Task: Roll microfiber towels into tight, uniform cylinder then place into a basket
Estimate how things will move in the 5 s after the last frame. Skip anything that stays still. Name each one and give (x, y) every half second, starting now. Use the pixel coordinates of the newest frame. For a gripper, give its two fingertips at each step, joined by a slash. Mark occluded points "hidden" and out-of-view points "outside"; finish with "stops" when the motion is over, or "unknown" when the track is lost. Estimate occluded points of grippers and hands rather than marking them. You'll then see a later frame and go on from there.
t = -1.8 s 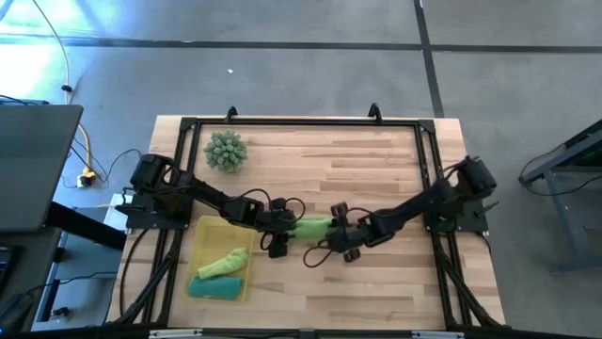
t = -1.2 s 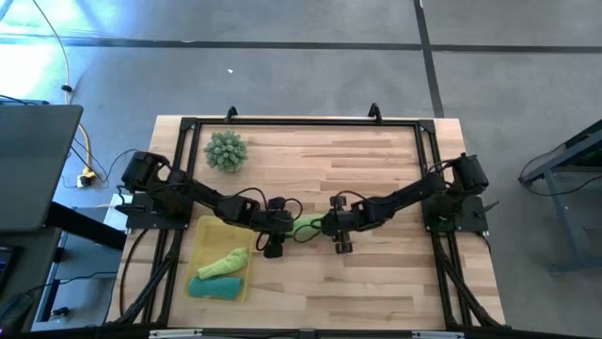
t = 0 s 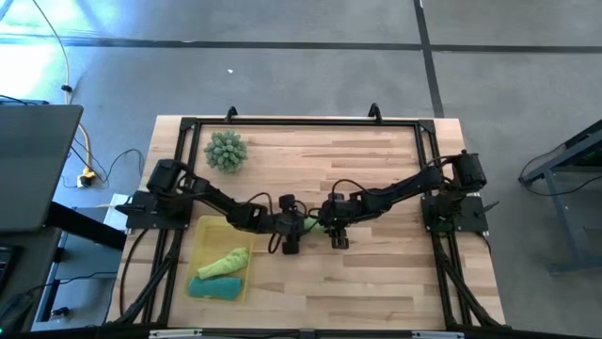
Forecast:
green rolled towel: (309, 227) (309, 227) (308, 227) (297, 230) (269, 236) (242, 243) (228, 247) stops
robot's left gripper: (308, 218)/(309, 231) (310, 223)/(312, 232) (311, 231)/(311, 232) (298, 224)/(298, 226) (246, 231)/(246, 233) (222, 241)/(222, 242) (232, 246)/(232, 247) (234, 244)/(235, 246) (235, 241)/(237, 249) (230, 242)/(233, 254) (242, 217)/(238, 235)
robot's right gripper: (325, 234)/(325, 224) (326, 234)/(326, 225) (344, 230)/(344, 220) (369, 226)/(368, 216) (366, 218)/(365, 208) stops

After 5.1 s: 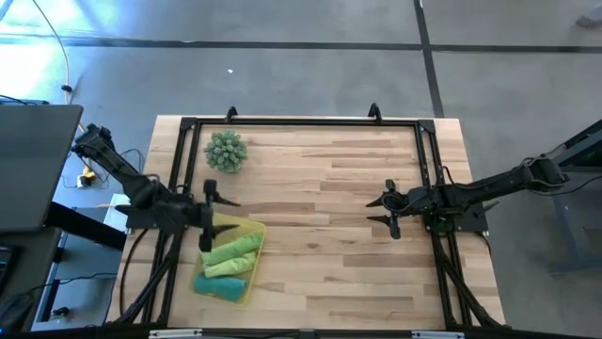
robot's left gripper: (242, 208)/(240, 226) (232, 186)/(233, 204) (227, 174)/(229, 191) (231, 167)/(235, 181) (230, 157)/(236, 171) stops
robot's right gripper: (366, 217)/(365, 207) (366, 217)/(366, 207) (366, 217)/(366, 207) (366, 217)/(366, 207) (367, 218)/(366, 207) (367, 217)/(366, 207) (374, 210)/(373, 199) (377, 207)/(375, 197) (376, 178)/(378, 169) (381, 162)/(386, 154) (381, 162)/(386, 154)

